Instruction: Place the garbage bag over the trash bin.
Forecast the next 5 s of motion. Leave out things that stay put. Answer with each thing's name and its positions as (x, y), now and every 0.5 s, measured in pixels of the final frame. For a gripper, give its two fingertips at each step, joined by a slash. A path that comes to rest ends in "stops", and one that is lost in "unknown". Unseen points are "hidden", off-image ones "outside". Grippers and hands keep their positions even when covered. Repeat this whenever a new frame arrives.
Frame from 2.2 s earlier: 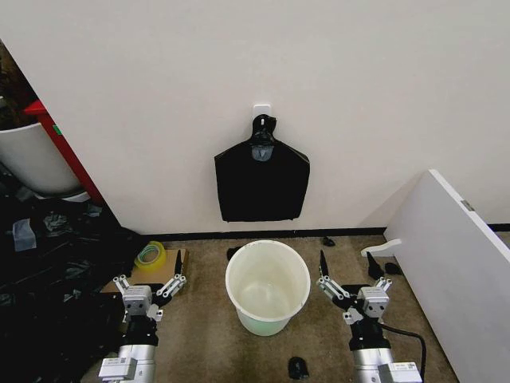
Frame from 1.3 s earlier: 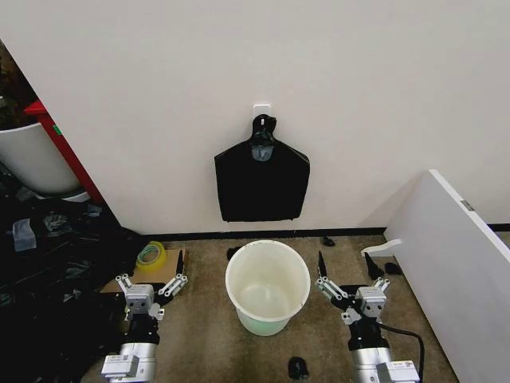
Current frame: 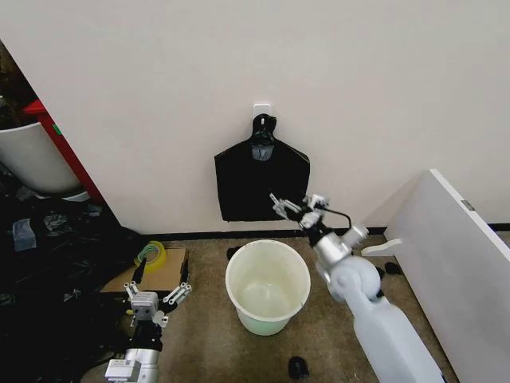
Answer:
black garbage bag: (262, 177) (262, 177) (262, 177) (262, 177) (262, 177) (262, 177) (258, 183) (257, 185) (258, 190) (260, 196) (261, 200)
robot's right gripper: (287, 184)/(267, 185) (276, 161)/(256, 161) (269, 151)/(249, 151) (263, 149)/(252, 148) (260, 150)/(260, 150) (259, 173)/(259, 173) (258, 206)/(258, 206) (256, 234)/(256, 234) (252, 267)/(252, 267) (254, 286)/(254, 287) (255, 293)/(255, 293)

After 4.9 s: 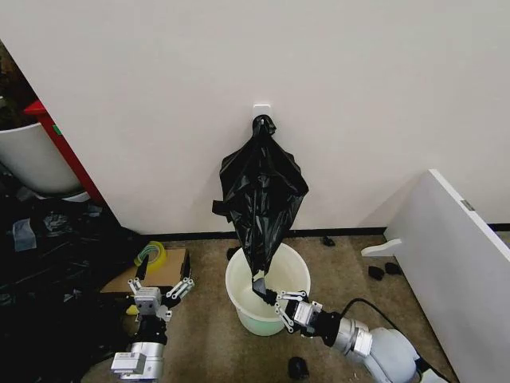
robot's left gripper: (149, 258)/(187, 258) (151, 259)/(189, 259) (152, 257)/(190, 257) (184, 220)/(220, 232) (221, 208)/(252, 229) (241, 196)/(268, 217) (248, 197)/(272, 219) (254, 201)/(267, 211) (256, 205)/(256, 205) (251, 189)/(251, 189) (242, 183)/(242, 183)
robot's right gripper: (254, 292)/(254, 293) (256, 300)/(256, 300) (259, 289)/(259, 289) (268, 260)/(268, 261) (266, 258)/(265, 258) (266, 261)/(265, 261) (268, 258)/(268, 258) (268, 257)/(268, 257) (269, 254)/(269, 254) (279, 242)/(277, 244) (302, 245)/(285, 259)

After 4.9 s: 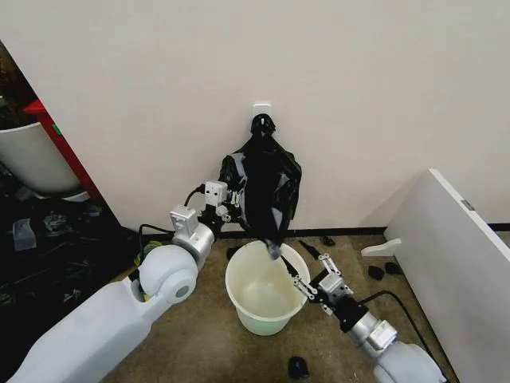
black garbage bag: (261, 191) (257, 191) (257, 193) (256, 193) (256, 193) (253, 195) (260, 199) (264, 228) (268, 245) (272, 260) (268, 264)
robot's left gripper: (243, 182)/(243, 182) (241, 187)/(242, 187) (241, 191)/(241, 191) (239, 192)/(239, 192) (234, 192)/(235, 192) (229, 193)/(229, 193) (226, 197)/(226, 197) (237, 218)/(237, 218) (244, 232)/(244, 232) (243, 246)/(243, 246) (241, 241)/(241, 241)
robot's right gripper: (296, 245)/(282, 257) (319, 221)/(288, 236) (290, 200)/(263, 217) (268, 200)/(249, 213) (265, 205)/(259, 209) (266, 202)/(266, 202) (283, 187)/(282, 187) (292, 197)/(291, 197) (288, 215)/(288, 215) (293, 236)/(293, 236) (291, 248)/(291, 248)

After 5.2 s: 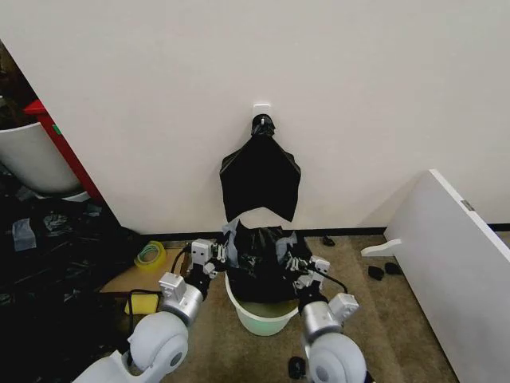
black garbage bag: (264, 262) (272, 267) (269, 276) (269, 288) (265, 297) (264, 294) stops
robot's left gripper: (228, 234)/(228, 234) (247, 256)/(247, 256) (230, 265)/(231, 265) (220, 284)/(220, 284) (213, 286)/(213, 286) (211, 284)/(212, 284) (207, 283)/(207, 283) (202, 282)/(210, 284) (186, 282)/(211, 286) (177, 283)/(207, 287) (169, 281)/(199, 284)
robot's right gripper: (288, 245)/(288, 245) (296, 269)/(296, 269) (308, 289)/(308, 289) (310, 306)/(310, 306) (305, 315)/(305, 315) (305, 308)/(305, 308) (308, 304)/(308, 304) (309, 311)/(305, 311) (325, 316)/(302, 317) (335, 318)/(301, 321) (336, 313)/(304, 318)

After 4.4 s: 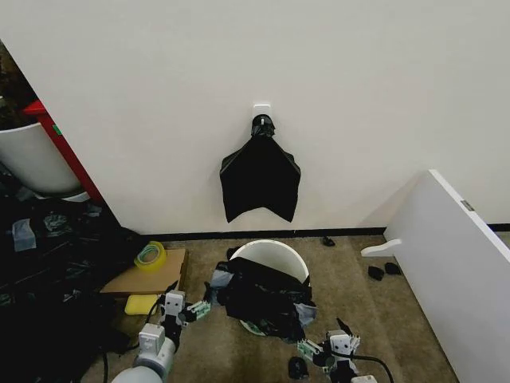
robot's left gripper: (178, 284)/(209, 289) (171, 282)/(201, 285) (168, 280)/(198, 283) (168, 281)/(198, 283) (171, 282)/(202, 285) (179, 279)/(207, 286) (186, 266)/(209, 286) (184, 271)/(207, 291) (201, 279)/(223, 302) (204, 282)/(226, 306) (206, 284)/(228, 309)
robot's right gripper: (334, 319)/(299, 322) (339, 315)/(306, 318) (339, 306)/(310, 314) (360, 310)/(331, 317) (370, 312)/(340, 317) (365, 308)/(334, 313) (366, 294)/(334, 299) (344, 267)/(313, 277) (266, 271)/(244, 299) (248, 281)/(235, 299) (232, 293)/(231, 294)

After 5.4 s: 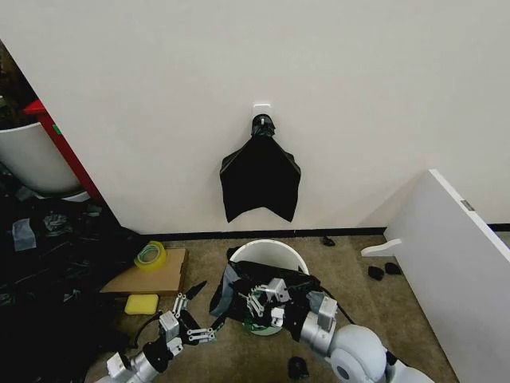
black garbage bag: (267, 294) (265, 293) (264, 292) (264, 293) (264, 293) (265, 293) (265, 293) (250, 293) (258, 287) (270, 276) (258, 261)
pale green plastic trash bin: (268, 286) (268, 286) (268, 286) (268, 286) (268, 286) (268, 286) (268, 286) (261, 285) (272, 281) (286, 275) (276, 269)
robot's left gripper: (205, 285)/(228, 309) (202, 284)/(224, 310) (184, 277)/(207, 303) (163, 263)/(194, 273) (154, 279)/(189, 284) (161, 289)/(195, 293) (168, 289)/(202, 295) (169, 288)/(202, 295) (163, 283)/(196, 288) (157, 273)/(191, 276) (152, 273)/(186, 275)
robot's right gripper: (230, 285)/(230, 286) (226, 278)/(223, 281) (246, 256)/(229, 268) (300, 237)/(278, 256) (290, 233)/(274, 251) (278, 232)/(265, 248) (268, 242)/(264, 249) (265, 247)/(264, 248) (285, 241)/(284, 241) (311, 247)/(310, 247) (306, 246)/(305, 246)

